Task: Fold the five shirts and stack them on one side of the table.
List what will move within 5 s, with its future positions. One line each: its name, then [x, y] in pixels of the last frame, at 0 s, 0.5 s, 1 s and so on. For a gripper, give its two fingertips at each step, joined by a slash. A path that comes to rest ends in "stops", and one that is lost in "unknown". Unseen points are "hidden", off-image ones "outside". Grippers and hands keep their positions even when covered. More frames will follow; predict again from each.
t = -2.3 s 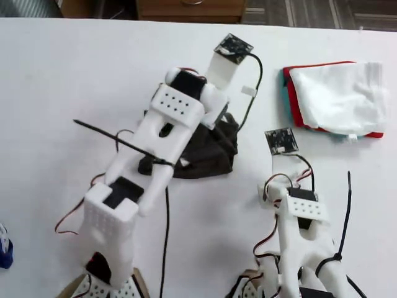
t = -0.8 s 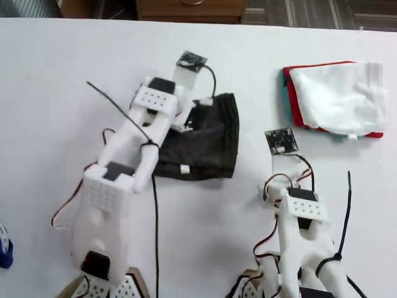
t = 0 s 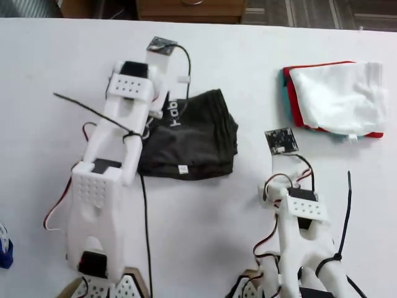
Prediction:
left gripper: [158, 114]/[166, 109] [159, 97]/[169, 87] [149, 139]/[157, 136] [142, 168]/[150, 169] [141, 173]/[148, 175] [139, 164]/[146, 166] [131, 142]/[140, 142] [124, 120]/[133, 119] [140, 119]/[148, 116] [144, 119]/[151, 117] [145, 119]/[152, 117]
right gripper: [271, 191]/[280, 190] [267, 151]/[278, 149] [252, 123]/[263, 121] [231, 104]/[241, 102] [217, 105]/[226, 103] [224, 112]/[233, 110] [224, 116]/[234, 113] [224, 119]/[234, 116] [218, 159]/[227, 155] [218, 164]/[226, 161] [224, 161]/[232, 158]

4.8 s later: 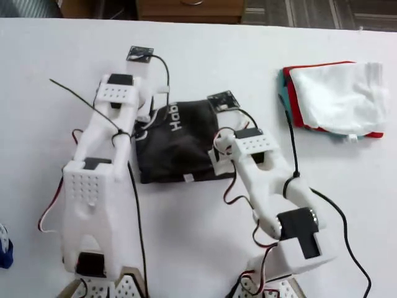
dark olive shirt with white lettering: [188, 142] [187, 142] [187, 142] [187, 142] [187, 142] [186, 142] [187, 141] [188, 137] [198, 127] [242, 102] [283, 91]
left gripper: [145, 119]/[152, 117] [145, 119]/[152, 117] [139, 107]/[147, 104] [107, 109]/[114, 108] [94, 119]/[100, 120] [94, 125]/[100, 126] [94, 128]/[100, 129] [92, 135]/[98, 136] [90, 147]/[96, 148] [94, 157]/[100, 158] [93, 155]/[99, 156]
right gripper: [223, 167]/[231, 164] [226, 152]/[235, 149] [221, 128]/[233, 126] [210, 119]/[225, 116] [205, 121]/[221, 118] [205, 123]/[216, 121] [208, 123]/[215, 121] [211, 116]/[217, 114] [218, 106]/[224, 103] [245, 92]/[251, 89] [292, 88]/[298, 84]

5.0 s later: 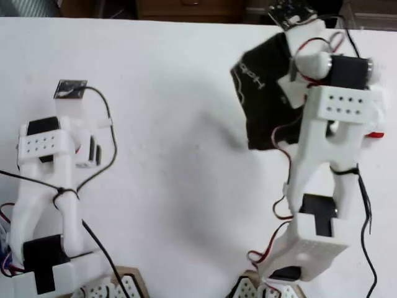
dark olive shirt with white lettering: [283, 91] [331, 76] [331, 84] [337, 88] [341, 92] stops
left gripper: [93, 155]/[99, 156] [93, 155]/[99, 156] [93, 155]/[99, 156] [93, 155]/[99, 156] [93, 155]/[99, 156] [95, 162]/[101, 163] [94, 163]/[100, 165] [69, 147]/[81, 146] [17, 192]/[27, 187] [5, 217]/[15, 210] [0, 211]/[8, 202]
right gripper: [292, 88]/[298, 84] [347, 74]/[354, 73] [355, 78]/[362, 78] [365, 85]/[372, 84] [374, 81]/[387, 84] [366, 75]/[381, 79] [360, 76]/[376, 80] [349, 46]/[366, 49] [300, 50]/[316, 48] [251, 109]/[265, 104] [261, 165]/[275, 158]

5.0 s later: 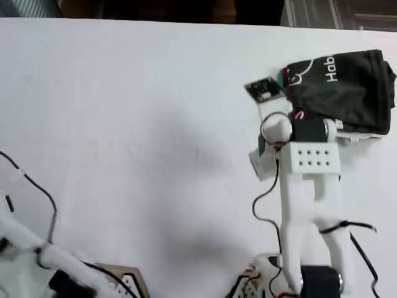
royal blue shirt: hidden hidden hidden [34, 171] [101, 152] [107, 152] [110, 153] [120, 152] [120, 152] [120, 152] [124, 150]
left gripper: [0, 211]/[8, 202] [0, 216]/[6, 209] [30, 177]/[39, 173] [78, 141]/[88, 141] [141, 116]/[151, 117] [97, 121]/[107, 122] [109, 121]/[119, 122] [144, 113]/[157, 112] [90, 132]/[103, 132] [30, 163]/[42, 160] [31, 173]/[42, 170]
right gripper: [261, 165]/[275, 158] [262, 175]/[276, 169] [261, 178]/[275, 173] [260, 181]/[274, 175] [260, 181]/[274, 175] [259, 178]/[273, 172] [250, 181]/[263, 175] [254, 187]/[268, 181] [223, 182]/[237, 175] [157, 178]/[168, 168] [158, 179]/[166, 174]

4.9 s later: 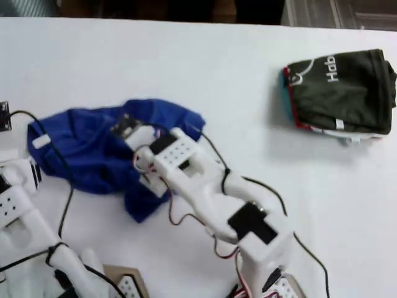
royal blue shirt: [120, 152] [142, 143] [158, 137] [162, 137] [162, 136] [162, 135] stops
left gripper: [28, 173]/[39, 169] [43, 174]/[55, 171] [83, 174]/[96, 175] [121, 172]/[132, 178] [121, 153]/[132, 158] [119, 138]/[129, 141] [118, 135]/[128, 136] [117, 131]/[127, 131] [121, 145]/[131, 146] [128, 170]/[138, 176] [131, 158]/[138, 162]
right gripper: [148, 185]/[156, 179] [198, 157]/[205, 152] [229, 137]/[236, 133] [236, 140]/[246, 133] [243, 155]/[255, 148] [243, 166]/[256, 159] [242, 169]/[255, 162] [241, 172]/[254, 166] stops

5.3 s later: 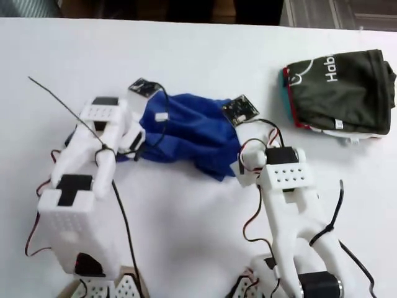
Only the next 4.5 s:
royal blue shirt: [161, 132] [158, 130] [151, 132] [145, 135] [145, 135] [149, 132] [158, 129] stops
left gripper: [132, 151]/[138, 153] [122, 124]/[128, 126] [108, 128]/[115, 129] [97, 148]/[103, 149] [99, 150]/[105, 151] [98, 150]/[105, 151] [98, 147]/[104, 148] stops
right gripper: [241, 173]/[254, 167] [241, 168]/[254, 164] [225, 173]/[238, 167] [201, 185]/[213, 176] [191, 185]/[201, 176] [214, 155]/[221, 151] [238, 129]/[245, 127] [234, 139]/[245, 136] [223, 159]/[239, 154] [221, 165]/[239, 159]

